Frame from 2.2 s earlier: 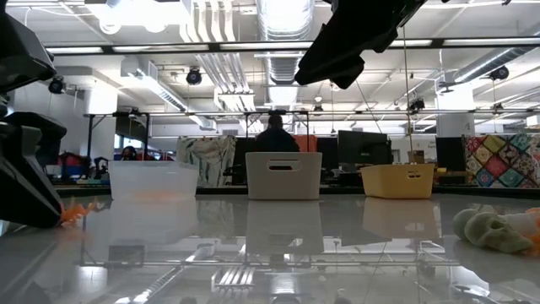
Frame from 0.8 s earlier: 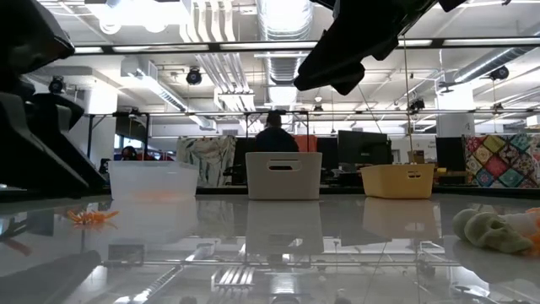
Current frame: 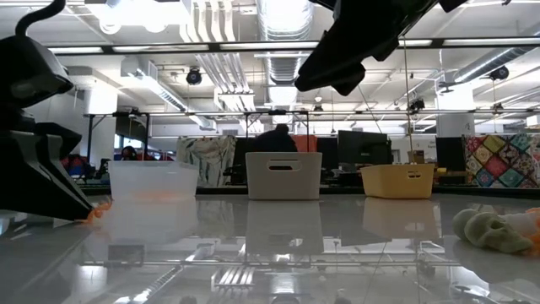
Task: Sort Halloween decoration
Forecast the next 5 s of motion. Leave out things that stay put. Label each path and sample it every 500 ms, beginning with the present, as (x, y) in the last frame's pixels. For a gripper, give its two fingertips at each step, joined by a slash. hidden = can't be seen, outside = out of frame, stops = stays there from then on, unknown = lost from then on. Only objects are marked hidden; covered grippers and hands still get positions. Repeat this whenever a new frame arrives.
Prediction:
orange toy spider: (92, 214) (113, 174) (135, 133) (157, 126) (156, 164) (154, 195) stops
robot's left gripper: (87, 216)/(86, 216) (102, 197)/(102, 197) (124, 147)/(124, 147) (157, 123)/(157, 123) (147, 154)/(147, 154) (148, 150)/(154, 152) (192, 105)/(195, 103) (198, 69)/(200, 65) (201, 69)/(202, 67) (205, 60)/(207, 58) (206, 59)/(207, 56)
robot's right gripper: (304, 76)/(300, 84) (305, 79)/(302, 87) (306, 80)/(302, 88) (305, 79)/(301, 87) (303, 79)/(300, 87) (303, 79)/(300, 88) (356, 111)/(358, 123) (446, 132)/(449, 142) (440, 148)/(447, 155) (456, 200)/(469, 204) (457, 204)/(473, 207)

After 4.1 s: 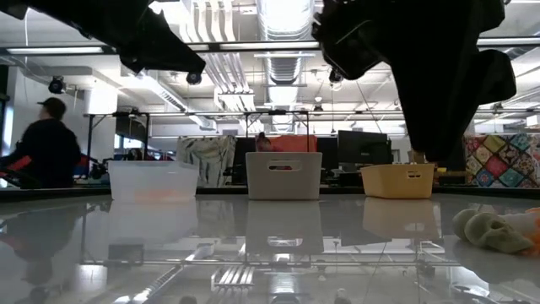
small plastic skull: (474, 225) (476, 224) (478, 224) (480, 224) (480, 224) (480, 224) (480, 224) (480, 224) (456, 221) (433, 218) (423, 217)
robot's left gripper: (201, 69)/(203, 66) (206, 58)/(207, 56) (206, 59)/(207, 56) (206, 59)/(207, 56) (206, 59)/(207, 56) (206, 58)/(207, 55) (206, 57)/(208, 54) (207, 57)/(208, 54) stops
robot's right gripper: (431, 147)/(440, 155) (465, 202)/(480, 204) (462, 210)/(478, 211) (437, 217)/(450, 216) (422, 185)/(424, 187) (467, 173)/(465, 177) (456, 183)/(455, 185) (464, 190)/(463, 191) (481, 214)/(476, 213) (444, 209)/(439, 206) (435, 229)/(425, 223)

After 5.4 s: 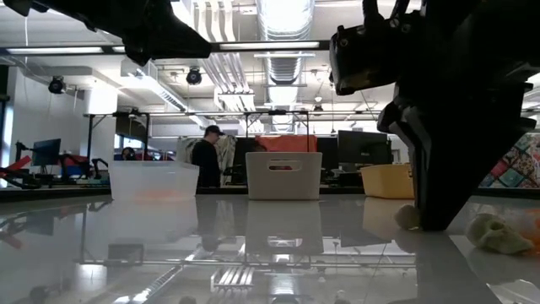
small plastic skull: (416, 218) (349, 194) (283, 168) (229, 139) hidden hidden hidden hidden hidden hidden hidden
robot's left gripper: (208, 53)/(210, 50) (217, 59)/(219, 56) (217, 55)/(220, 51) (205, 22)/(205, 17) outside outside outside outside outside (299, 0)/outside outside
robot's right gripper: (424, 232)/(422, 230) (386, 203)/(386, 203) (294, 184)/(294, 184) (233, 136)/(233, 136) (237, 81)/(237, 82) (346, 107)/(346, 107) (385, 148)/(385, 148) (359, 98)/(359, 98) (432, 46)/(432, 46) outside outside

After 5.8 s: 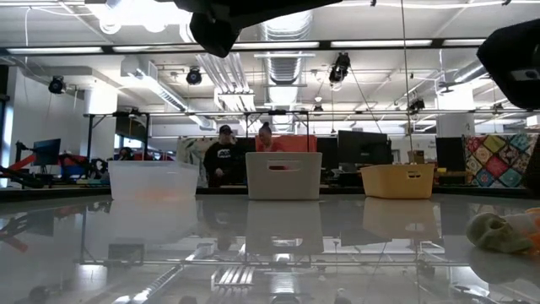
small plastic skull: (496, 233) (478, 232) (460, 229) (457, 229) (451, 229) (442, 229) (436, 228) (431, 227) (420, 226) stops
orange toy spider: (537, 240) (524, 232) (507, 229) (504, 236) (498, 236) (488, 237) (480, 238) (473, 236) (457, 233) (430, 161) (388, 184)
orange toy spider: (537, 217) (524, 218) (504, 218) (499, 225) (493, 225) (483, 226) (477, 228) (470, 228) (459, 228) (479, 233) (479, 233)
white plastic vampire teeth: (518, 225) (515, 225) hidden hidden hidden hidden hidden hidden hidden (494, 225) (494, 225)
robot's right gripper: outside outside (527, 203)/(501, 193) (522, 191)/(482, 179) (538, 225)/(474, 203) (509, 237)/(463, 221) (499, 242)/(457, 228) (494, 240)/(455, 226) (471, 236)/(440, 224) (447, 165)/(422, 166) (329, 99)/(329, 106)

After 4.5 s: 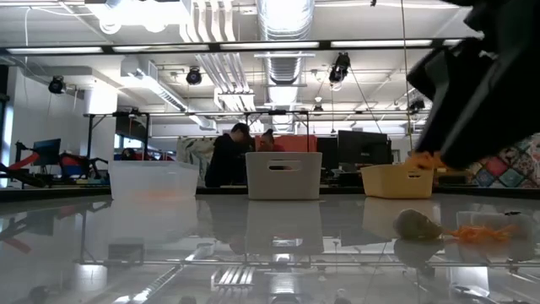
orange toy spider: (430, 161) (388, 184) (346, 207) (312, 225) (312, 225) (312, 225) (319, 225) (332, 222) (337, 184) (227, 136) (204, 157)
robot's left gripper: outside outside (219, 9)/outside (306, 126)/(314, 124) (312, 198)/(312, 209) (308, 212)/(307, 223) (308, 214)/(307, 221) (309, 215)/(309, 215) (315, 185)/(315, 185) (226, 131)/(226, 131) (163, 128)/(163, 128)
robot's right gripper: (447, 165)/(422, 166) (329, 99)/(329, 106) (327, 63)/(323, 68) (362, 49)/(356, 59) (365, 44)/(358, 56) stops

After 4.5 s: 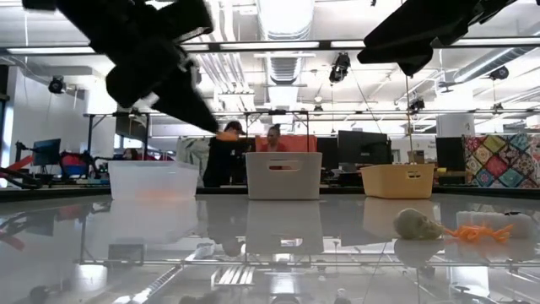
orange toy spider: (227, 136) (204, 157) (181, 178) (162, 194) stops
white plastic vampire teeth: (494, 225) (494, 225) (494, 225) (494, 225) (494, 225) (494, 225) (493, 225) (492, 225) (443, 189) (336, 130) (254, 117)
robot's left gripper: (226, 131)/(226, 131) (163, 128)/(163, 128) (159, 133)/(165, 137) (203, 83)/(209, 80) (195, 57)/(200, 52) (195, 61)/(200, 57) (196, 69)/(201, 64) (196, 68)/(201, 64) (196, 68)/(201, 64) (194, 64)/(199, 59) (193, 63)/(198, 58)
robot's right gripper: (366, 47)/(360, 59) (365, 46)/(359, 58) (363, 42)/(362, 61) (399, 75)/(405, 96) (512, 139)/(510, 145) (514, 183)/(509, 183) (517, 228)/(507, 222) (502, 237)/(493, 230) (476, 217)/(476, 217) (319, 96)/(319, 96) (262, 105)/(262, 105)

